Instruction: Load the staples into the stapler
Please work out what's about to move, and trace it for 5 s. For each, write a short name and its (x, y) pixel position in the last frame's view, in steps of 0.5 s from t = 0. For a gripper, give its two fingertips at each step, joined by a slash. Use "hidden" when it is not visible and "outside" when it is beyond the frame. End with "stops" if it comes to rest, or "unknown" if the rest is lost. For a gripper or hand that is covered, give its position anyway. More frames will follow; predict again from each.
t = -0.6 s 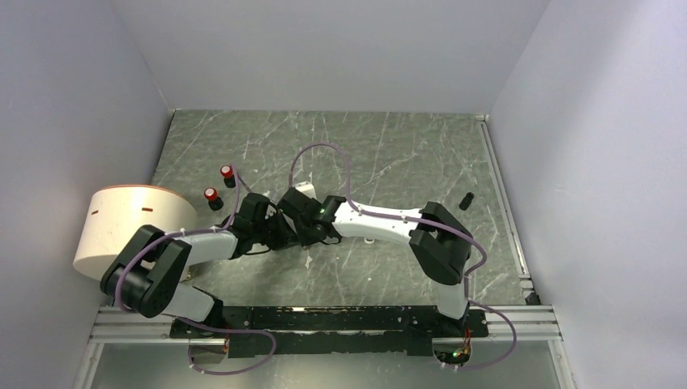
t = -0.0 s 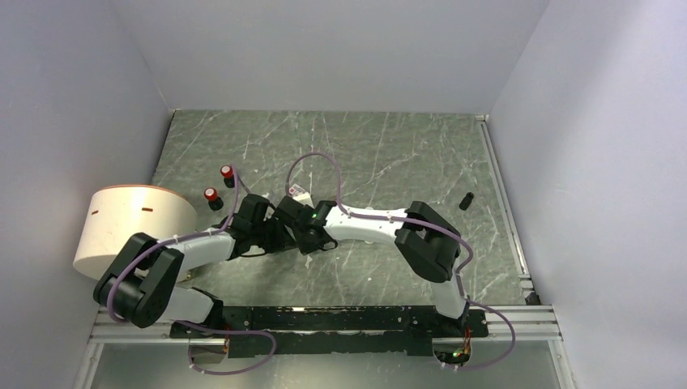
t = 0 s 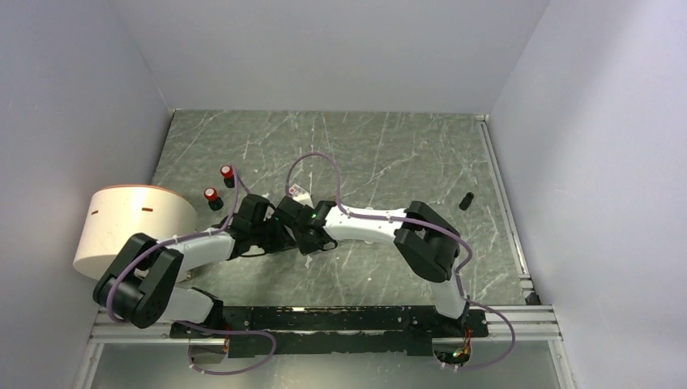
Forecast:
robot's left gripper: (295, 245)/(296, 245) (291, 246)/(292, 245) (290, 246)/(292, 245) (290, 245)/(291, 245) (288, 245)/(290, 244) (285, 245)/(287, 244) (278, 241)/(290, 236) (281, 216)/(303, 211) (311, 216)/(327, 213) (366, 208)/(377, 207) (391, 232)/(396, 233)
robot's right gripper: (309, 249)/(310, 249) (304, 245)/(314, 241) (299, 238)/(309, 234) (305, 243)/(311, 241) (305, 244)/(311, 242) (301, 231)/(317, 228) (355, 199)/(375, 201) (417, 197)/(438, 204) (418, 208)/(430, 212) (417, 211)/(423, 213) (412, 209)/(418, 211)

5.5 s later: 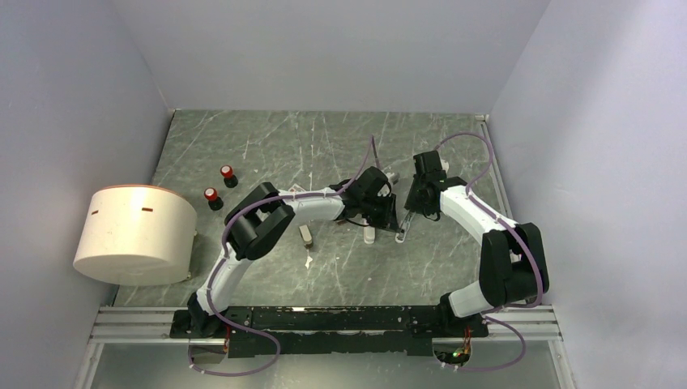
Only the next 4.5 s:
robot's left gripper: (396, 232)/(399, 233) (397, 232)/(398, 233) (398, 232)/(399, 232) (398, 233)/(399, 233) (398, 232)/(398, 232) (389, 211)/(389, 211) (366, 192)/(368, 192) (334, 184)/(343, 185) (255, 168)/(290, 170) (162, 169)/(202, 166)
robot's right gripper: (409, 208)/(415, 210) (407, 207)/(413, 209) (406, 208)/(412, 209) (403, 218)/(409, 219) (400, 228)/(406, 229) (399, 230)/(405, 232) (399, 229)/(406, 231) (396, 218)/(418, 224) (420, 186)/(451, 201) (481, 159)/(516, 181)

